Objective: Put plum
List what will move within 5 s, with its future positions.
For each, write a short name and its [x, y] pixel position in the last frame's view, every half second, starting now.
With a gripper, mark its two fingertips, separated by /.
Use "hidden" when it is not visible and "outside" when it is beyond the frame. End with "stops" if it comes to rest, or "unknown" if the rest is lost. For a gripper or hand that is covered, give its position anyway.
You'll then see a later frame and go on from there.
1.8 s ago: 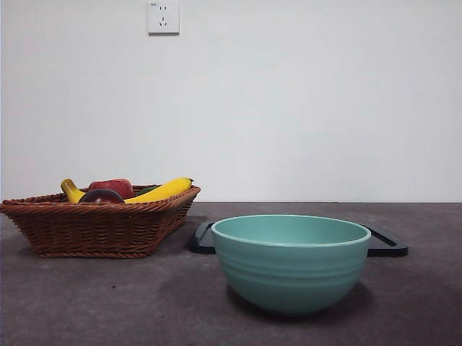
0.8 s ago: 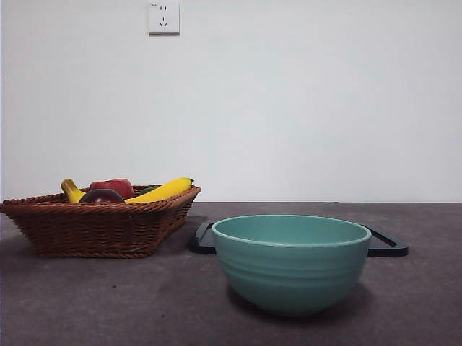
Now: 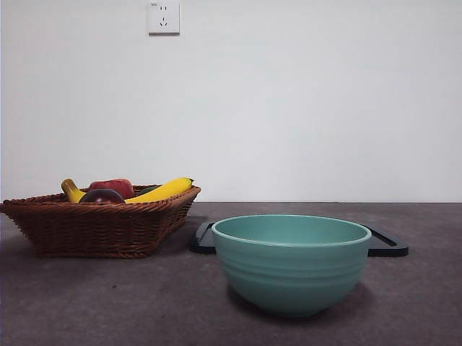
dark red plum: [102, 210] [102, 210] [102, 210] [102, 210] [102, 210] [101, 209] [114, 179] [198, 83] [265, 174] [278, 243] [284, 250]
left gripper: outside outside [3, 62]/[61, 18] [64, 161]/[124, 145] [75, 195]/[129, 186] [83, 214]/[129, 209] [97, 183]/[140, 176] [179, 91]/[223, 70] [250, 181]/[298, 179] [260, 247]/[313, 259] [246, 169]/[299, 163]

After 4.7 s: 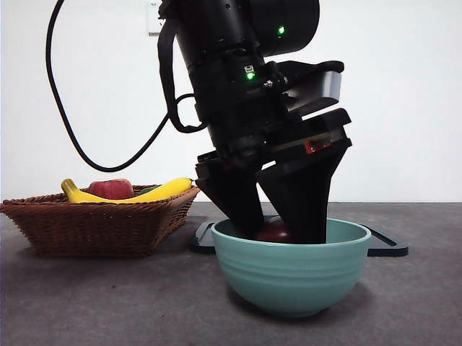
dark red plum: [281, 250] [285, 250] [287, 250] [287, 250] [287, 250] [287, 250] [287, 248] [274, 206] [286, 175] [282, 212] [282, 212]
teal bowl: [291, 264] [291, 264] [291, 264] [291, 264] [291, 264] [291, 264] [290, 262] [274, 216] [284, 180] [281, 218] [281, 218]
left gripper: [259, 255]/[316, 265] [237, 114]/[289, 99] outside [46, 92]/[81, 14] [50, 89]/[85, 10] [53, 87]/[88, 9] stops
right gripper: outside outside outside outside [426, 9]/[461, 25] [365, 143]/[402, 152] [324, 243]/[347, 244] [313, 197]/[323, 197] [316, 172]/[322, 175] [315, 199]/[325, 202] [342, 76]/[364, 84]

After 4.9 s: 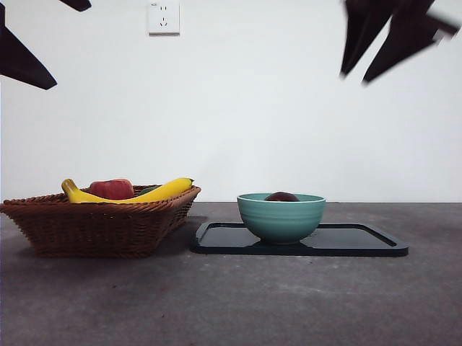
dark red plum: [282, 212] [282, 212] [282, 212] [282, 212] [282, 212] [282, 212] [282, 212] [280, 212] [281, 212] [286, 187] [260, 103]
left gripper: [53, 86]/[89, 8] [53, 86]/[89, 8] [53, 86]/[89, 8] [77, 70]/[113, 1] [176, 51]/[217, 4] [242, 124]/[285, 102] [257, 180]/[300, 172] [261, 205]/[304, 202] [267, 209]/[303, 206] [273, 184]/[305, 180] [247, 104]/[278, 94]

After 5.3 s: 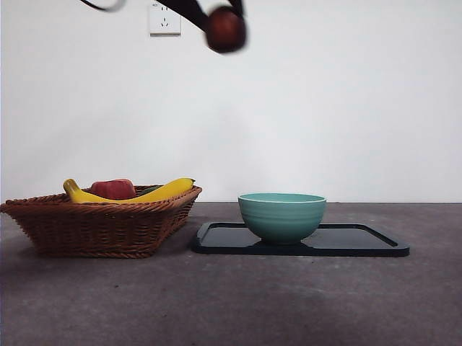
dark red plum: [225, 30] [111, 4] [108, 107] [115, 203] [119, 210] stops
left gripper: [212, 34]/[243, 18] outside [96, 105]/[132, 103] [113, 200]/[143, 201] [108, 210]/[144, 211] [109, 150]/[149, 146] [102, 41]/[141, 18] [70, 18]/[109, 0] [74, 15]/[112, 0] [76, 14]/[114, 0] [77, 14]/[115, 0]
right gripper: outside outside outside outside outside outside outside outside outside [337, 104]/[368, 120] [305, 179]/[330, 185]

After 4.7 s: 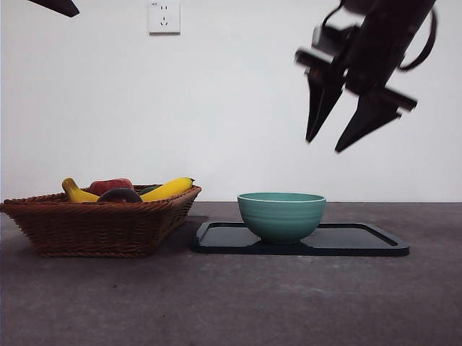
teal bowl: [281, 218] [281, 218] [282, 215] [299, 107] [296, 186] [294, 254] [292, 259] stops
right gripper: [308, 142]/[336, 152] [303, 202]/[326, 206] [312, 203]/[317, 204] [335, 92]/[342, 94] [334, 164]/[341, 165] [330, 227]/[342, 227] [328, 201]/[357, 201] [348, 85]/[388, 101] outside outside outside

